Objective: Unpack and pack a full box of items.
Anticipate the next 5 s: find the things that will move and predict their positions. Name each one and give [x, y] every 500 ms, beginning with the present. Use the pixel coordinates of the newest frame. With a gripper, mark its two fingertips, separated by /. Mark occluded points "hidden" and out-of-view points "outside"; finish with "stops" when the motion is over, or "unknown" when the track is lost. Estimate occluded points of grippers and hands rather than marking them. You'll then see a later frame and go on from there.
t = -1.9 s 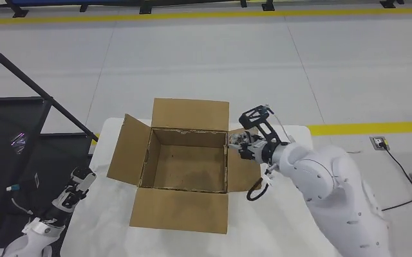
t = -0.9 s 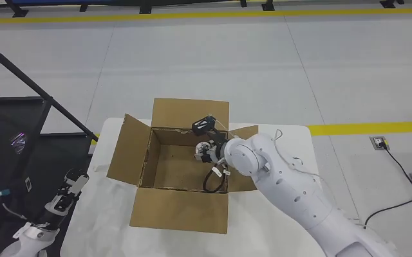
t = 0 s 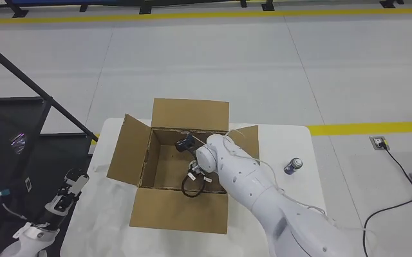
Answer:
blue spray can: [293, 166] [293, 166] [293, 166] [293, 166] [293, 166] [293, 166] [292, 158] [253, 128] hidden hidden hidden
robot's right gripper: [187, 175]/[204, 165] [175, 169]/[203, 149] [162, 156]/[191, 132] [214, 134]/[253, 130] [273, 155]/[312, 166] [277, 158]/[310, 172] [292, 157]/[300, 162] [259, 116]/[270, 117] [185, 142]/[192, 136] [181, 159]/[189, 153] [170, 166]/[197, 144]

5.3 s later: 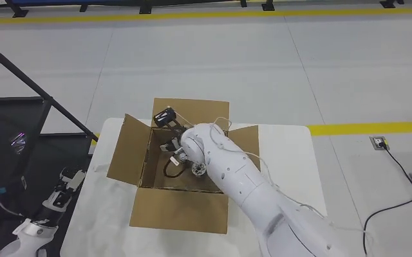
robot's left gripper: [75, 169]/[83, 173] [100, 166]/[114, 176] [110, 166]/[128, 180] [137, 168]/[157, 185] [151, 170]/[171, 186] [150, 169]/[170, 183] [146, 168]/[166, 179] [127, 166]/[145, 178] [117, 206]/[125, 223] [136, 215]/[140, 232] [137, 210]/[135, 229]
robot's right gripper: [160, 149]/[189, 130] [157, 144]/[184, 121] [155, 145]/[183, 123] [211, 154]/[226, 125] [256, 149]/[266, 139] [240, 154]/[243, 140] [205, 167]/[215, 150] [195, 172]/[207, 154] [192, 163]/[204, 144] [220, 119]/[234, 116] [221, 115]/[237, 121]

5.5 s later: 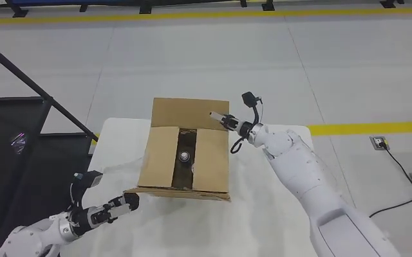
clear tape strip: [123, 166] [123, 166] [123, 166] [123, 166] [123, 166] [123, 166] [123, 166] [123, 166] [122, 166] [116, 161] [105, 154]
robot's left gripper: [138, 197]/[128, 208] [142, 181]/[137, 185] [148, 178]/[149, 179] [152, 176]/[154, 177] [157, 174]/[163, 173] [143, 164]/[144, 163] [95, 166]/[88, 156] [119, 186]/[116, 171] [133, 174]/[121, 154] [123, 161]/[105, 144] [113, 152]/[98, 140]
robot's right gripper: [211, 113]/[225, 121] [217, 115]/[225, 118] [217, 127]/[221, 121] [209, 140]/[213, 138] [203, 146]/[209, 149] [202, 155]/[208, 158] stops

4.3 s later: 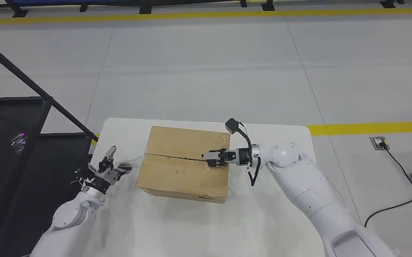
clear tape strip: [120, 164] [110, 157] [98, 149] [105, 137] [127, 139] [150, 145] [174, 151] [180, 156] [181, 160] stops
robot's left gripper: [129, 166]/[113, 146] [115, 156]/[99, 142] [111, 148]/[98, 137] [118, 142]/[112, 132] [131, 141]/[131, 133] [149, 144]/[155, 139] [159, 147]/[169, 144] [161, 145]/[170, 142] [120, 150]/[115, 145] [123, 162]/[120, 157] [127, 164]/[124, 159]
robot's right gripper: [203, 155]/[209, 158] [203, 155]/[208, 159] [204, 159]/[209, 161] [206, 153]/[210, 159] [206, 153]/[210, 159] [207, 153]/[210, 160] [209, 153]/[211, 160] [210, 153]/[212, 159] [220, 151]/[219, 153] [214, 143]/[216, 139] [192, 153]/[201, 154]

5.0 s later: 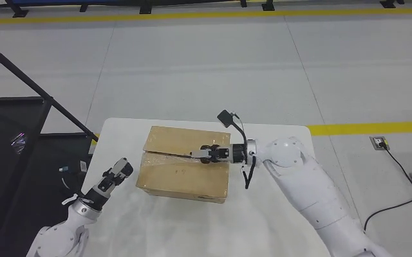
robot's left gripper: [127, 164]/[124, 159] [126, 166]/[122, 161] [132, 163]/[129, 160] [144, 157]/[143, 151] [145, 159]/[143, 152] [132, 165]/[126, 157] [139, 167]/[135, 159] stops
robot's right gripper: [192, 153]/[201, 154] [186, 149]/[201, 154] [194, 152]/[206, 156] [210, 154]/[218, 159] [198, 160]/[210, 160] [194, 156]/[195, 156] [187, 158]/[188, 158] [172, 158]/[173, 158] [161, 161]/[161, 161] [170, 162]/[170, 162] [182, 158]/[182, 158]

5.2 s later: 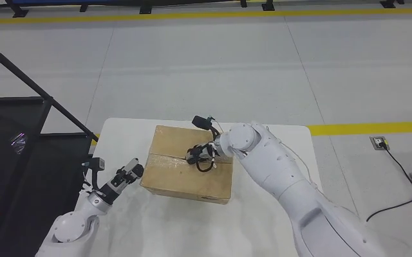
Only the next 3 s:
robot's left gripper: [140, 167]/[136, 159] [142, 166]/[137, 159] [142, 166]/[138, 159] [141, 167]/[136, 159] [140, 166]/[136, 159] [134, 165]/[127, 158] [124, 165]/[114, 159]
robot's right gripper: [186, 157]/[186, 157] [193, 159]/[194, 159] [210, 162]/[210, 162] [220, 160]/[220, 160] [227, 160]/[227, 160] [237, 159]/[237, 159] [240, 150]/[253, 163]

